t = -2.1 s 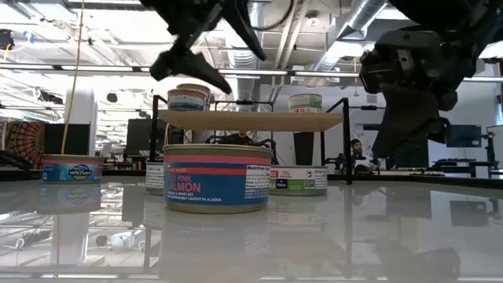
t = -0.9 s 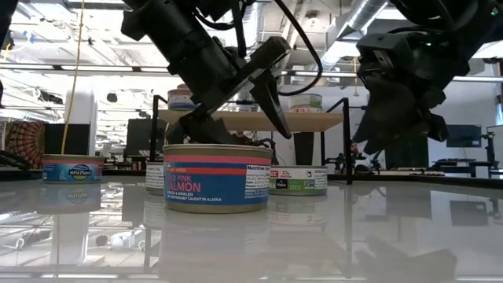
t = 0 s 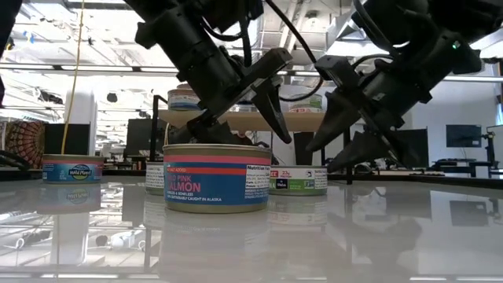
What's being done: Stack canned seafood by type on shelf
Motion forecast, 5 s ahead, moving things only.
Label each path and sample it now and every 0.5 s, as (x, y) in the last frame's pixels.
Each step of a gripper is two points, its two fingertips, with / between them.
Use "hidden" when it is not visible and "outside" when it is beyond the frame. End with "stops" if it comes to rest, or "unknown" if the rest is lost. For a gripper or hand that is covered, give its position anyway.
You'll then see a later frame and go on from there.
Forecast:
green and white tuna can: (297, 181) (290, 181) (291, 181) (292, 181) (292, 182) (293, 182) (299, 182) (307, 182) (311, 183) (309, 183) (307, 183)
green and white tuna can: (173, 179) (173, 179) (173, 179) (173, 179) (173, 179) (171, 179) (167, 179) (163, 179) stops
robot's left gripper: (254, 164)/(288, 143) (259, 176)/(292, 153) (259, 176)/(293, 153) (260, 176)/(296, 149) (255, 180)/(300, 146) (254, 181)/(303, 141) (257, 183)/(304, 143) (270, 179)/(311, 129) (276, 175)/(314, 124) (272, 178)/(312, 128) (261, 189)/(306, 137)
robot's right gripper: (310, 153)/(328, 171) (309, 167)/(324, 181) (308, 163)/(322, 178) (308, 162)/(321, 177) (313, 168)/(325, 181) (314, 171)/(323, 180) (317, 170)/(325, 180) (333, 154)/(341, 162) (337, 159)/(347, 169) (324, 171)/(340, 187) (329, 175)/(335, 181)

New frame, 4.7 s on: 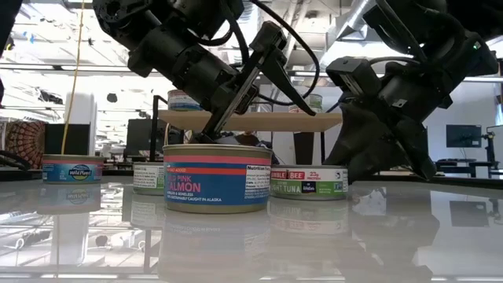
green and white tuna can: (308, 183) (306, 183) (312, 177) (323, 166) (330, 157) (320, 158) (310, 159) (300, 159) (295, 156) (290, 153) (273, 116)
green and white tuna can: (161, 179) (161, 179) (163, 180) (167, 180) (167, 180) (151, 179) (143, 178) stops
robot's left gripper: (272, 179)/(313, 127) (256, 193)/(302, 143) (243, 203)/(293, 155) (249, 198)/(300, 145) (271, 216)/(323, 158) (255, 191)/(301, 149) (275, 152)/(315, 115) (299, 104)/(317, 91) (294, 141)/(305, 137) (288, 149)/(293, 146) (260, 120)/(268, 109)
robot's right gripper: (328, 174)/(339, 185) (330, 176)/(335, 182) (335, 181)/(337, 183) (336, 182)/(338, 184) (342, 189)/(344, 190) (349, 173)/(350, 174) (370, 157)/(371, 158) (398, 154)/(399, 155) (396, 154)/(398, 156) (398, 156)/(399, 157) (427, 157)/(428, 158)

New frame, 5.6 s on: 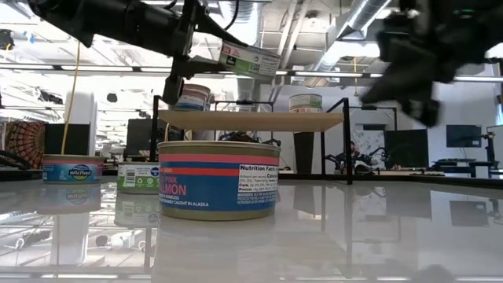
green and white tuna can: (249, 61) (249, 58) (248, 56) (248, 55) (252, 60) (256, 65) (262, 74) (270, 87) (263, 96) (256, 105) (254, 108)
robot's left gripper: (242, 66)/(247, 49) (243, 58)/(248, 40) (243, 60)/(247, 42) (244, 54)/(248, 36) (244, 55)/(248, 34) (235, 84)/(247, 49) (223, 48)/(228, 11) (176, 35)/(180, 5) (167, 48)/(173, 22) (167, 48)/(173, 22) (172, 61)/(181, 34)
robot's right gripper: (360, 101)/(360, 102) (321, 49)/(322, 62) (285, 24)/(289, 62) (258, 36)/(265, 73) (257, 33)/(262, 61) (259, 46)/(263, 66) (281, 54)/(286, 70) (272, 80)/(281, 90) (255, 88)/(272, 106) (268, 75)/(289, 96) (325, 69)/(354, 86)

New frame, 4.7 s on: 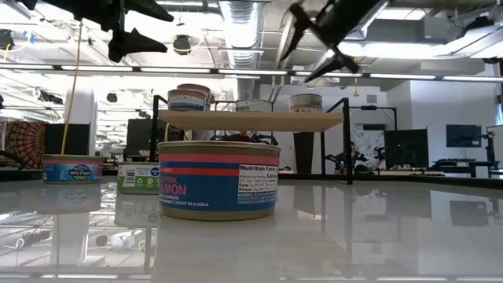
blue and pink salmon can: hidden hidden hidden hidden (487, 183) (487, 183) (459, 182) (346, 177) (338, 176) stops
robot's left gripper: (167, 48)/(173, 22) (178, 67)/(191, 37) (178, 58)/(199, 23) (165, 77)/(194, 32) (172, 82)/(204, 38) (197, 71)/(228, 24) (197, 70)/(227, 23) (207, 71)/(237, 26) (267, 113)/(300, 68) (303, 144)/(339, 105) (295, 152)/(329, 119)
robot's right gripper: (283, 63)/(305, 83) (354, 73)/(383, 87) (476, 56)/(488, 73) outside (460, 147)/(488, 170) (429, 123)/(448, 150) outside (364, 143)/(393, 165) (418, 101)/(443, 126) (391, 124)/(417, 153) (345, 153)/(371, 176)

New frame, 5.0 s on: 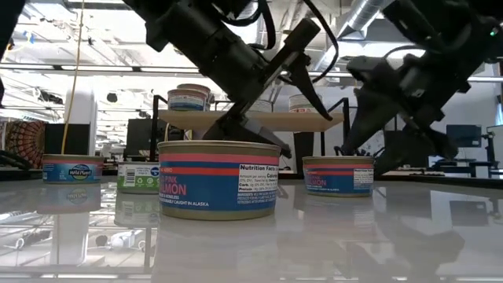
blue and pink salmon can: (338, 176) (336, 176) (331, 175) (340, 172) (347, 169) (348, 165) (346, 160) (346, 159) (276, 108) (217, 75) (181, 64)
robot's left gripper: (295, 152)/(329, 119) (282, 165)/(317, 135) (287, 179)/(323, 147) (310, 194)/(346, 154) (316, 190)/(352, 148) (331, 174)/(363, 128) (330, 174)/(352, 144) (333, 166)/(355, 137) (268, 122)/(284, 94) (209, 85)/(216, 56) (171, 75)/(175, 47)
robot's right gripper: (345, 153)/(371, 176) (346, 165)/(362, 178) (349, 166)/(352, 169) (358, 171)/(360, 172) (371, 178)/(372, 179) (379, 179)/(380, 180) (370, 171)/(371, 172) (391, 146)/(396, 153) (398, 108)/(409, 125) (310, 100)/(322, 122) (257, 129)/(272, 152)

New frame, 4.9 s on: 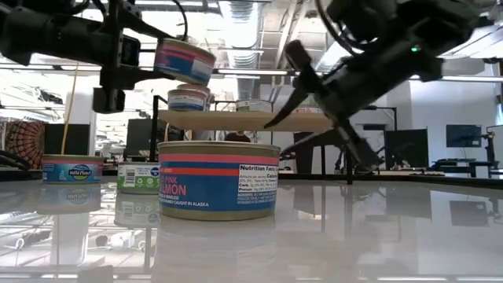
blue and pink salmon can: (185, 62) (166, 72) (162, 78) (161, 82) (161, 82) (166, 64) (171, 46) (174, 33) (173, 33) (170, 39) (172, 40)
robot's left gripper: (177, 73)/(180, 44) (155, 82)/(158, 54) (153, 77)/(154, 49) (149, 88)/(150, 61) (149, 97)/(153, 72) (158, 83)/(162, 56) (167, 56)/(169, 28) (169, 43)/(169, 15) stops
robot's right gripper: (267, 130)/(283, 154) (239, 119)/(253, 141) (235, 87)/(250, 116) (234, 92)/(248, 122) (232, 94)/(253, 134) (226, 79)/(244, 124) (206, 30)/(215, 79) (191, 9)/(201, 56) (193, 28)/(198, 48) (195, 33)/(197, 40) (192, 22)/(199, 52)

